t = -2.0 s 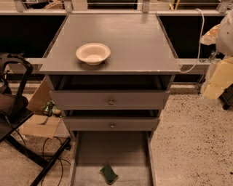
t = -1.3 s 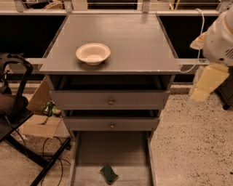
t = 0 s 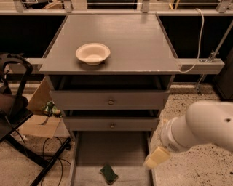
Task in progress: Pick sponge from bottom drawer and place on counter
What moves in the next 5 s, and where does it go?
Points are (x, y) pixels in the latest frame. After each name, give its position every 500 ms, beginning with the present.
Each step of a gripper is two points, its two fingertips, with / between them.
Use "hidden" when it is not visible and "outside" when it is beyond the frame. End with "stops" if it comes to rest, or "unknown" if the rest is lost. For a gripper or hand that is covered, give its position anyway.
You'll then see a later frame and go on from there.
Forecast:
robot gripper: (146, 167)/(160, 127) (136, 169)/(149, 135) (126, 171)/(138, 142) (114, 179)/(124, 158) (110, 178)/(118, 160) (106, 177)/(114, 162) (102, 181)/(110, 167) (102, 182)/(109, 168) (101, 182)/(108, 170) (100, 185)/(109, 174) (101, 183)/(107, 176)

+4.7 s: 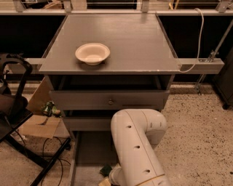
green and yellow sponge: (109, 174) (107, 176) (107, 176) (108, 172) (109, 161) (109, 155) (115, 143) (126, 127) (130, 125) (132, 123) (142, 114)
robot gripper: (100, 185)/(108, 175) (102, 182)/(106, 176) (103, 180)/(106, 176) (104, 175)/(107, 172) (106, 165)/(108, 161) (105, 160)/(108, 155) (112, 147)/(114, 142) (122, 132)/(125, 126) (127, 129)/(129, 123) (129, 127)/(131, 121) (139, 118)/(142, 112)

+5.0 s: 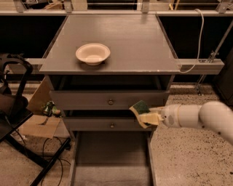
green and yellow sponge: (142, 114) (150, 91) (150, 62) (143, 36) (134, 24) (123, 19) (113, 15) (112, 15) (112, 15) (114, 40) (114, 40)
robot gripper: (139, 118)/(142, 112) (147, 95)/(149, 90) (144, 65)/(147, 61) (137, 40)/(140, 36) (128, 28)/(131, 25) (117, 23)/(120, 20) (107, 19)/(110, 16) (106, 18)/(109, 16) (106, 19)/(109, 16) (102, 24)/(106, 17) (107, 17)/(111, 12)

